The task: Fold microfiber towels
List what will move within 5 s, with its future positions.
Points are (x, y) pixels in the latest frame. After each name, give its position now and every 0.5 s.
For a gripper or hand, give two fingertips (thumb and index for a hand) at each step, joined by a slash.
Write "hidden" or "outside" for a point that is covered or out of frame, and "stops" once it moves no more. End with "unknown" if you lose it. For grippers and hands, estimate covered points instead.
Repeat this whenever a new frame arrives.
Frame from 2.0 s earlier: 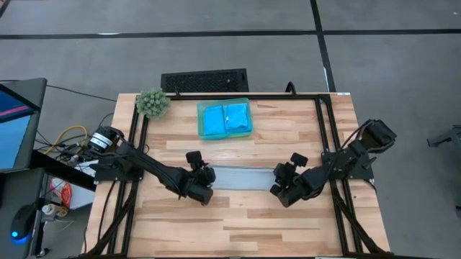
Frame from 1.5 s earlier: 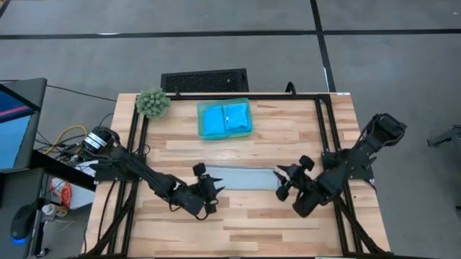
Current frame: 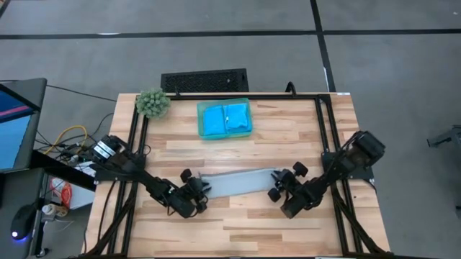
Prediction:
gray microfiber towel: (238, 183) (239, 184) (239, 184) (239, 184) (238, 185) (237, 185) (233, 187) (229, 189) stops
robot's right gripper: (271, 173)/(274, 170) (277, 175)/(284, 169) (271, 183)/(281, 177) (275, 181)/(279, 179) (274, 182)/(275, 182) (265, 183)/(265, 183) (249, 188)/(250, 187) (231, 191)/(232, 191) (223, 191)/(224, 190) (221, 194)/(222, 193) (218, 194)/(221, 189)

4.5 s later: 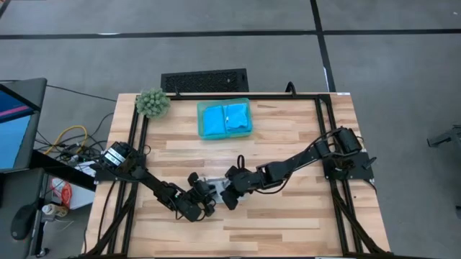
robot's left gripper: (216, 187)/(218, 190) (217, 187)/(218, 191) (217, 189)/(219, 193) (219, 190)/(221, 193) (215, 187)/(217, 190) (211, 190)/(212, 194) (209, 212)/(209, 217) (211, 201)/(210, 209) (214, 194)/(212, 206) (217, 197)/(215, 204) (218, 199)/(217, 199)
robot's right gripper: (221, 194)/(222, 193) (218, 194)/(221, 189) (225, 198)/(230, 190) (234, 192)/(239, 186) (231, 192)/(235, 186) stops

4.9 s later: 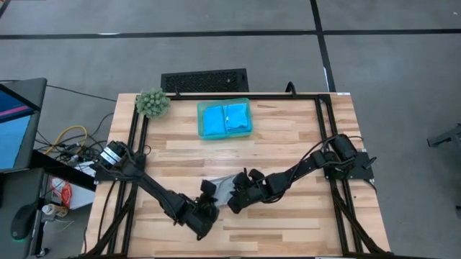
gray microfiber towel: (228, 190) (229, 189) (229, 189) (230, 188) (230, 187) (229, 189) (229, 191) (229, 191) (233, 192) (241, 196) (250, 199)
robot's left gripper: (217, 199)/(217, 201) (225, 188)/(225, 188) (229, 180)/(229, 180) (236, 181)/(236, 182) (237, 183)/(236, 183) (226, 192)/(226, 193) (222, 190)/(222, 190) (226, 186)/(226, 186) (227, 185)/(227, 186) (233, 201)/(233, 202) (243, 205)/(243, 205)
robot's right gripper: (231, 192)/(234, 187) (235, 195)/(238, 191) (243, 207)/(245, 202) (234, 201)/(236, 199) (238, 194)/(239, 194) (239, 200)/(240, 199) (241, 198)/(242, 198) (239, 207)/(239, 207) (235, 201)/(236, 201) (256, 203)/(256, 202) (262, 213)/(262, 212)

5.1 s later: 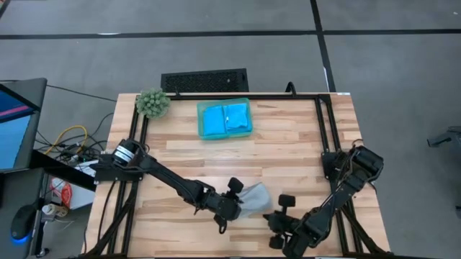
gray microfiber towel: (251, 200) (252, 199) (253, 198) (255, 196) (254, 194) stops
robot's left gripper: (243, 203)/(243, 204) (247, 197)/(247, 197) (251, 193)/(251, 194) (248, 199)/(248, 199) (248, 192)/(248, 193) (248, 192)/(248, 192) (243, 195)/(243, 196) (243, 205)/(243, 205) (244, 204)/(244, 204) (246, 204)/(246, 204) (249, 207)/(248, 207)
robot's right gripper: (262, 214)/(262, 213) (260, 216)/(261, 214) (251, 202)/(251, 201) (256, 190)/(257, 190) (251, 190)/(252, 190) (254, 179)/(254, 179) (254, 179)/(254, 178) (255, 180)/(256, 180) (264, 198)/(265, 195) (259, 180)/(261, 179) (261, 182)/(263, 180)

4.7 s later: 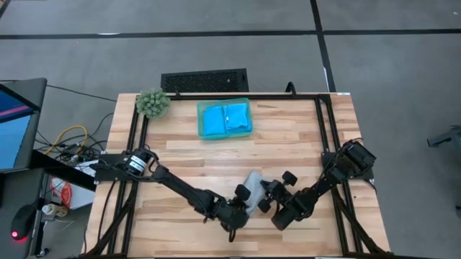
gray microfiber towel: (253, 193) (252, 193) (252, 193) (254, 193) (254, 194) (252, 195) (249, 196) (243, 186) (235, 169) (225, 150) (215, 130)
robot's left gripper: (249, 207)/(248, 207) (247, 207)/(246, 208) (245, 208)/(242, 214) (244, 205)/(243, 209) (244, 206)/(243, 210) (244, 205)/(244, 209) (241, 207)/(241, 211) (239, 208)/(239, 212) (217, 204)/(218, 208) (198, 201)/(199, 205) (187, 195)/(188, 199)
robot's right gripper: (260, 181)/(262, 180) (261, 182)/(263, 181) (261, 182)/(263, 181) (262, 185)/(263, 183) (264, 184)/(268, 179) (258, 188)/(264, 177) (255, 194)/(260, 185) (257, 190)/(257, 189) (245, 161)/(246, 160) (226, 141)/(226, 140) (214, 116)/(214, 114)

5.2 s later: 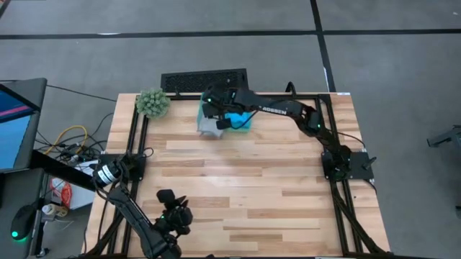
gray microfiber towel: (211, 122) (214, 108) (213, 105) stops
human hand: outside (236, 258)/(230, 243) (233, 254)/(223, 233) (236, 256)/(225, 234) outside outside outside outside outside outside outside
robot's left gripper: (185, 196)/(187, 199) (185, 196)/(187, 199) (187, 194)/(188, 198) (189, 194)/(191, 197) (181, 163)/(183, 167) (162, 148)/(164, 152) (164, 156)/(165, 160) (163, 155)/(164, 158) (147, 169)/(145, 173) (117, 212)/(112, 214) (127, 220)/(122, 222)
robot's right gripper: (214, 108)/(214, 107) (218, 97)/(217, 96) (215, 98)/(214, 93) (216, 98)/(213, 85) (250, 104)/(246, 89) (285, 137)/(280, 120) (293, 146)/(289, 132) (291, 146)/(288, 132) (290, 143)/(288, 132) (306, 166)/(298, 148) (291, 174)/(286, 157)

